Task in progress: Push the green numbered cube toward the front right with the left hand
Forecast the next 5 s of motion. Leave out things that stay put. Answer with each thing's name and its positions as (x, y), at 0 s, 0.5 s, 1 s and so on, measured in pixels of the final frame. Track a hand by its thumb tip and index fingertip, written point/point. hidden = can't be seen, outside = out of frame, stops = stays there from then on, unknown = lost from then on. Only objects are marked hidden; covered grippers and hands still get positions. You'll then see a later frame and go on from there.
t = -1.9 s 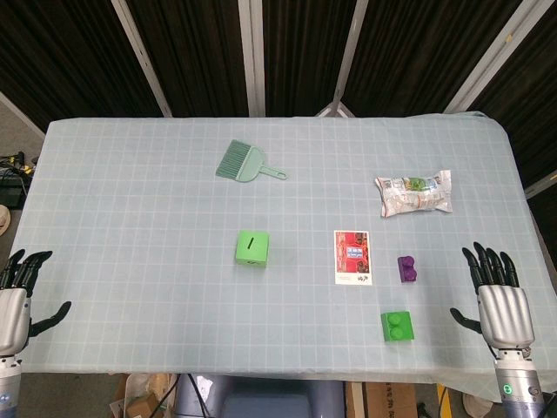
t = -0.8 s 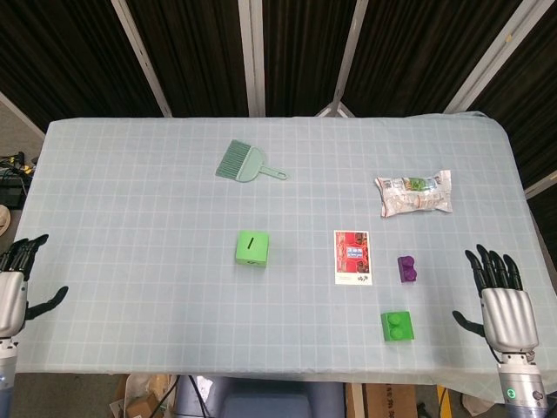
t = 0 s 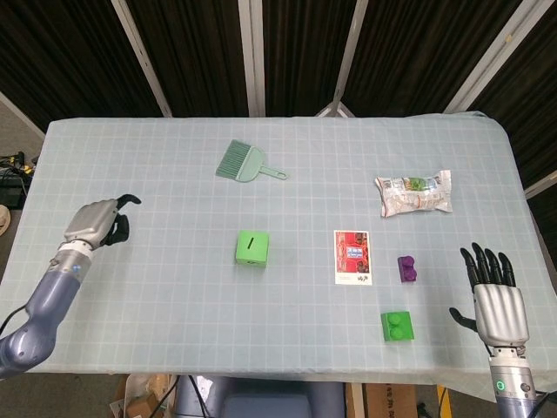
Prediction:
green numbered cube: (252, 248) (252, 248) (252, 248) (252, 248) (253, 248) (253, 249) (253, 250) (253, 253) (255, 257) (265, 262) (278, 269)
left robot hand: (123, 217)/(139, 202) (185, 210)/(198, 204) (210, 209)/(221, 204) (222, 217)/(233, 212) (234, 222)/(247, 218) (241, 229)/(253, 227) (234, 230)/(246, 229) (230, 237)/(240, 236) (229, 246)/(238, 246) (236, 257)/(246, 259) (249, 268)/(260, 273)

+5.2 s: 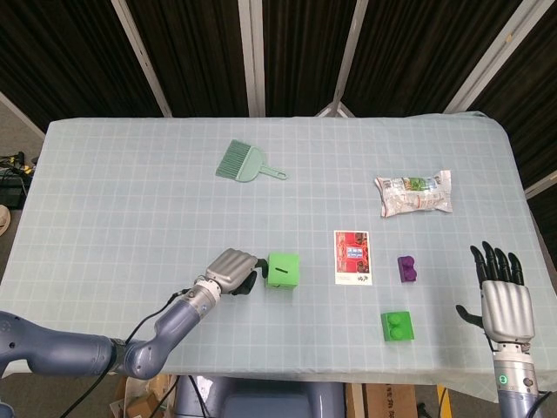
green numbered cube: (283, 271) (284, 272) (284, 273) (284, 273) (284, 273) (284, 273) (284, 273) (283, 273) (281, 276) (283, 278) (287, 282)
left robot hand: (254, 272)/(265, 277) (248, 279)/(258, 285) (224, 254)/(239, 252) (233, 240)/(250, 236) (242, 242)/(260, 225) (243, 247)/(260, 226) (251, 260)/(270, 243) (252, 273)/(272, 259) (244, 281)/(264, 266) (241, 286)/(262, 274) (246, 294)/(267, 282)

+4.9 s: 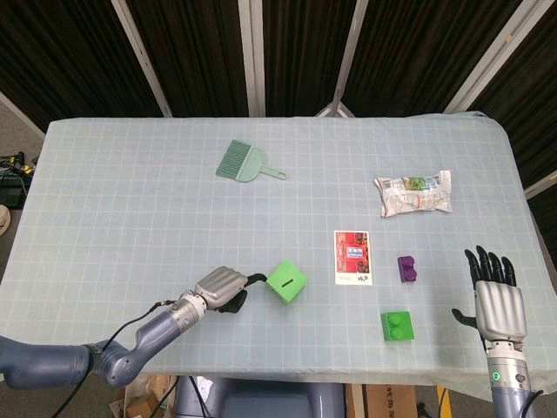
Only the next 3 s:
left robot hand: (245, 292)/(265, 280) (252, 307)/(274, 298) (252, 317)/(275, 308) (221, 291)/(239, 283) (143, 250)/(152, 221) (57, 289)/(47, 238) (50, 299)/(37, 247)
right robot hand: (453, 310)/(466, 251) (454, 310)/(467, 251) (453, 310)/(466, 252) (452, 310)/(464, 252) (447, 312)/(456, 252) stops

